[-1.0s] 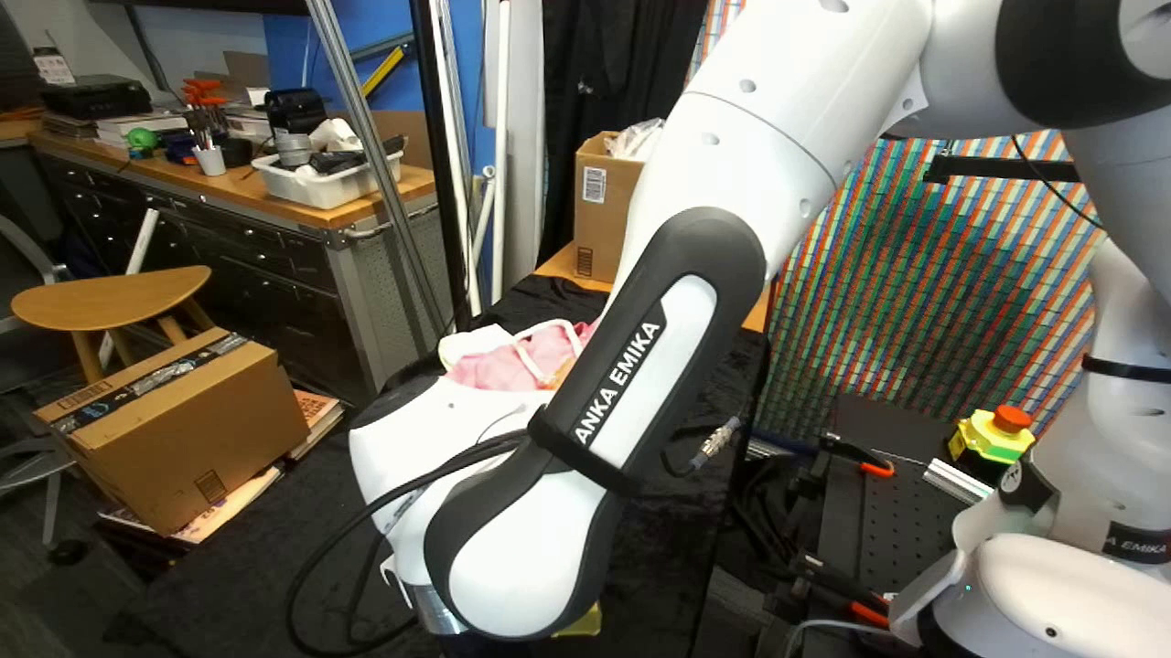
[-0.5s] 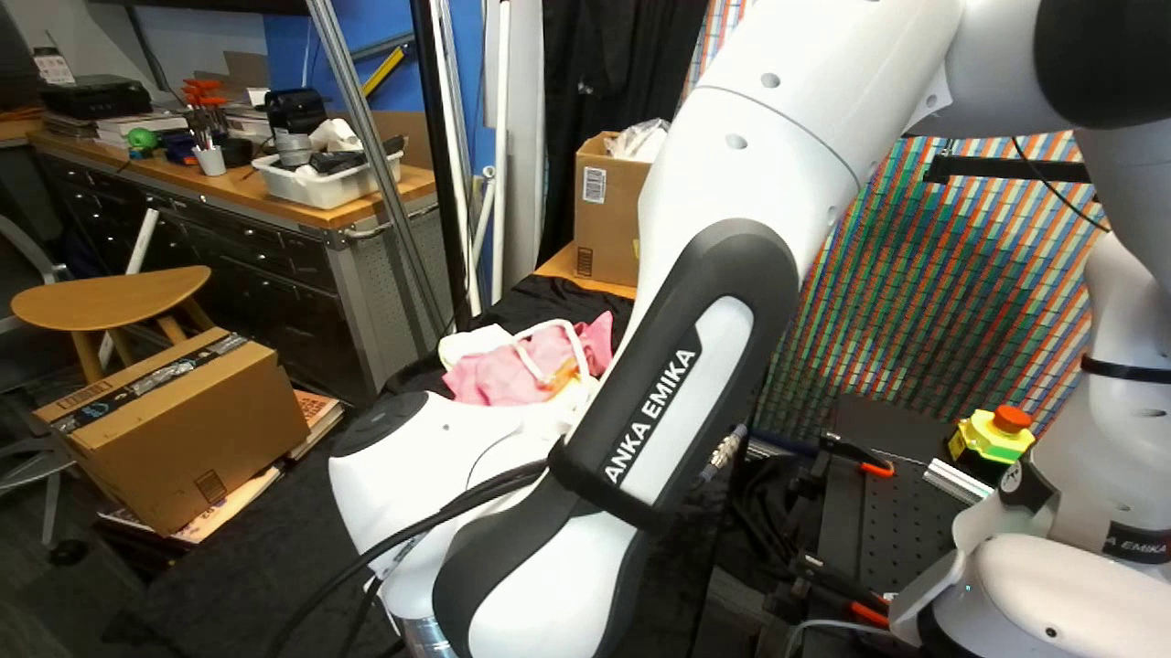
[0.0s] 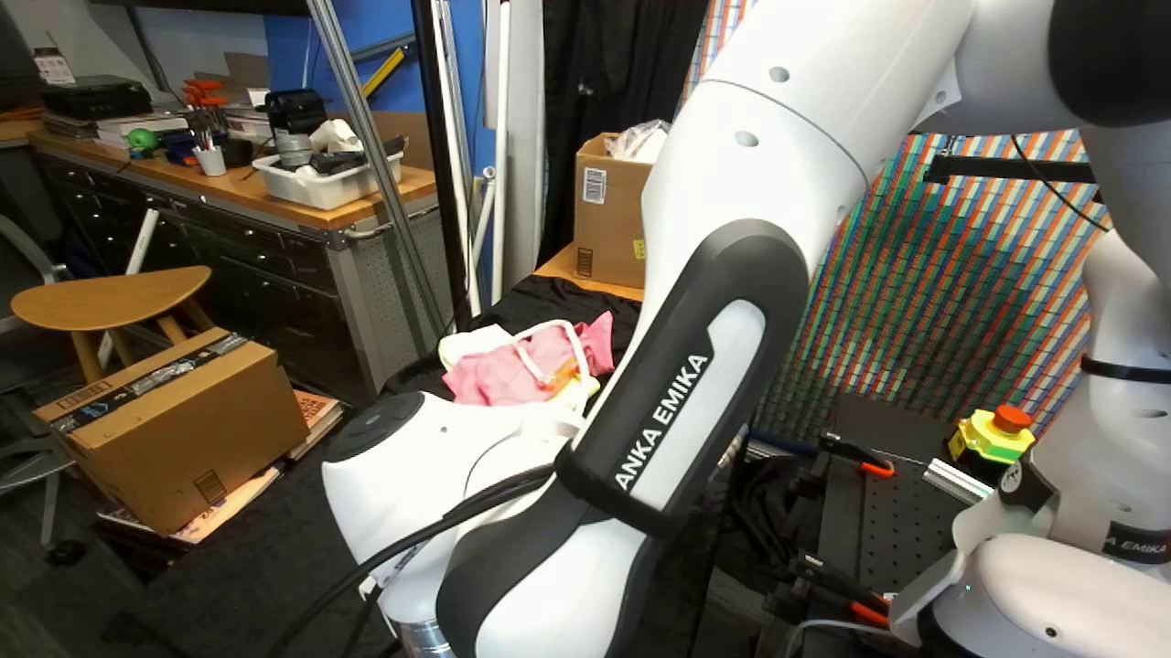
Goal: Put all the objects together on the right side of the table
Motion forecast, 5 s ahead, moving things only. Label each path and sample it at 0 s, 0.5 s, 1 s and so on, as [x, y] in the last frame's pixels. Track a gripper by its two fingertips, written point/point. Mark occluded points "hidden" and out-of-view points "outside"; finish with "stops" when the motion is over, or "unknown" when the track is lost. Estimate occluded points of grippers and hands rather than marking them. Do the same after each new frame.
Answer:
red plush radish with green leaves: hidden hidden [468, 610] [461, 478] [491, 363] [520, 333] [536, 345] [545, 354] [548, 351] [555, 349] [558, 347]
gripper: outside outside [481, 616]/[480, 630] [466, 466]/[462, 476] [500, 354]/[494, 360] [535, 313]/[529, 317] [547, 332]/[541, 336] [566, 336]/[554, 346] [577, 320]/[545, 346] [601, 333]/[575, 370] [665, 336]/[655, 376]

